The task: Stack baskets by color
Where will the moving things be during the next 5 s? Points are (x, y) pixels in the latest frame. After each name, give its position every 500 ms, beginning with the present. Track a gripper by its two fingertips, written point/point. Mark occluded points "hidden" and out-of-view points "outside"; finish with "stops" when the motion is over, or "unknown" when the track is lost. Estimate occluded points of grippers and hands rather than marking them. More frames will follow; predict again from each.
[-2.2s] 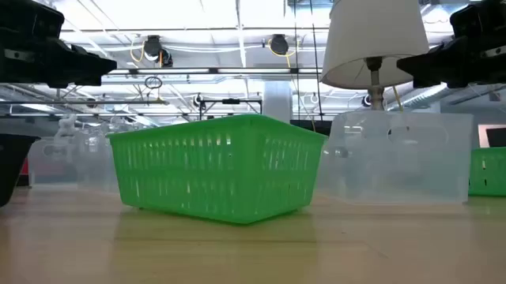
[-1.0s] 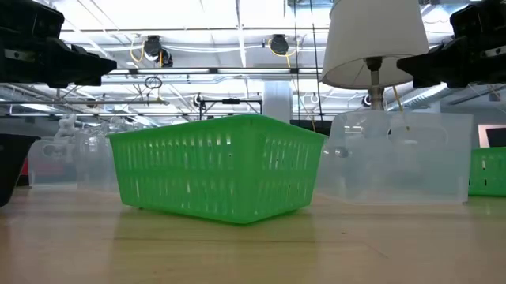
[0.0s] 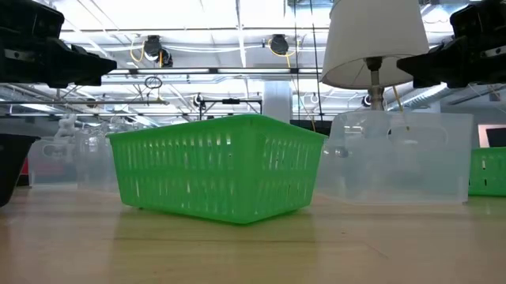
robot's left gripper: (115, 67)/(112, 66) (115, 67)/(112, 66) (115, 67)/(112, 66) (115, 67)/(112, 66) (115, 67)/(112, 66) (115, 67)/(112, 66) (115, 67)/(112, 66) (115, 67)/(112, 66) (115, 66)/(113, 66) (116, 56)/(113, 55) (117, 28)/(115, 26)
robot's right gripper: (402, 81)/(402, 81) (402, 81)/(402, 81) (402, 81)/(402, 81) (402, 81)/(402, 81) (401, 73)/(401, 73) (398, 31)/(398, 31) outside outside outside outside outside

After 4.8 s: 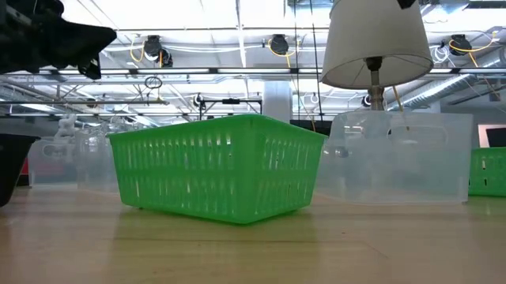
green slotted plastic basket: (500, 172) (500, 172) (500, 172) (500, 172) (500, 172) (500, 172) (500, 172) (500, 172) (499, 169) (446, 117) (387, 89)
robot's left gripper: (115, 34)/(113, 32) (130, 15)/(128, 13) outside outside outside outside outside outside outside outside outside
robot's right gripper: outside (373, 8)/(373, 8) (373, 11)/(373, 11) (373, 1)/(373, 1) (412, 27)/(412, 27) (470, 86)/(462, 91) (484, 126)/(465, 129) (499, 161)/(481, 159) (493, 169)/(490, 169) (466, 108)/(466, 108) (383, 56)/(383, 56)

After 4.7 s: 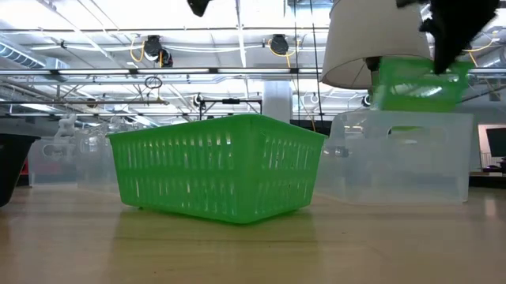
green slotted plastic basket: (419, 92) (366, 87) (312, 83) (309, 83) (306, 83) (299, 81) (287, 76) (274, 70) (261, 61) (251, 64) (248, 87)
robot's left gripper: outside outside (298, 13)/(305, 4) (295, 64)/(302, 64) (288, 72)/(295, 74) (295, 76)/(300, 79) (293, 83)/(293, 83) (269, 70)/(269, 70) (250, 38)/(250, 38) (245, 54)/(245, 54) (241, 83)/(241, 83)
robot's right gripper: (431, 78)/(431, 79) (357, 59)/(357, 59) (328, 87)/(328, 87) (317, 87)/(317, 86) (313, 84)/(312, 84) (308, 80)/(308, 80) (310, 72)/(308, 70) (358, 43)/(350, 43) (385, 39)/(376, 40) (388, 33)/(379, 34) (388, 33)/(379, 34)

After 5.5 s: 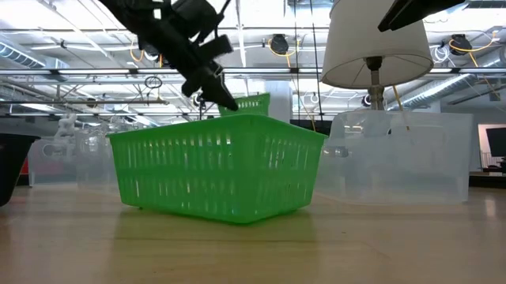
green slotted plastic basket: (244, 115) (242, 143) (241, 156) hidden hidden hidden hidden hidden hidden hidden hidden
robot's left gripper: (238, 111)/(238, 111) (240, 137)/(240, 137) (238, 142)/(238, 142) (238, 144)/(238, 147) (248, 120)/(250, 121) (237, 66)/(238, 64) (220, 54)/(221, 49) (218, 50)/(219, 40) (220, 54)/(219, 47) (227, 75)/(230, 73) (229, 72)/(229, 70)
robot's right gripper: (388, 33)/(379, 34) (388, 33)/(379, 35) (388, 33)/(379, 34) (388, 32)/(379, 33) (388, 33)/(379, 33) (385, 28)/(376, 30) (371, 16)/(364, 24) (441, 5)/(413, 25) outside/(422, 3) (364, 50)/(356, 50) (317, 99)/(314, 95)

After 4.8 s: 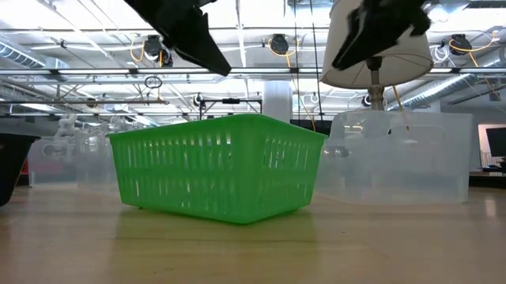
black slotted plastic basket: (318, 164) (318, 164) (318, 164) (318, 164) (333, 149) (370, 111) (405, 81) (413, 67) (436, 55) (489, 24) hidden
robot's left gripper: (229, 74)/(230, 72) (228, 71)/(228, 69) (229, 70)/(228, 68) (229, 70)/(228, 68) (229, 70)/(228, 68) (237, 60)/(237, 57) (258, 16)/(259, 10) outside outside outside outside
robot's right gripper: (334, 77)/(331, 75) (314, 130)/(310, 125) (325, 155)/(320, 150) (330, 162)/(327, 160) (333, 140)/(333, 139) (369, 96)/(368, 95) (407, 70)/(406, 70) (422, 56)/(421, 57) (459, 33)/(457, 34) outside outside

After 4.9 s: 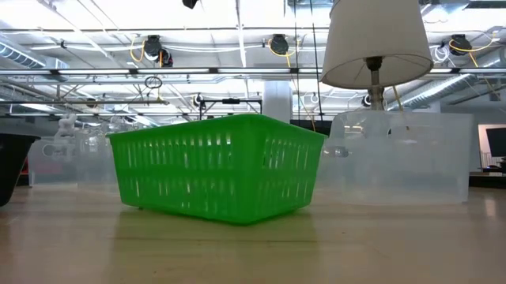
robot's left gripper: outside outside outside outside outside outside outside outside (192, 58)/(187, 53) (137, 101)/(126, 101) (120, 142)/(104, 148)

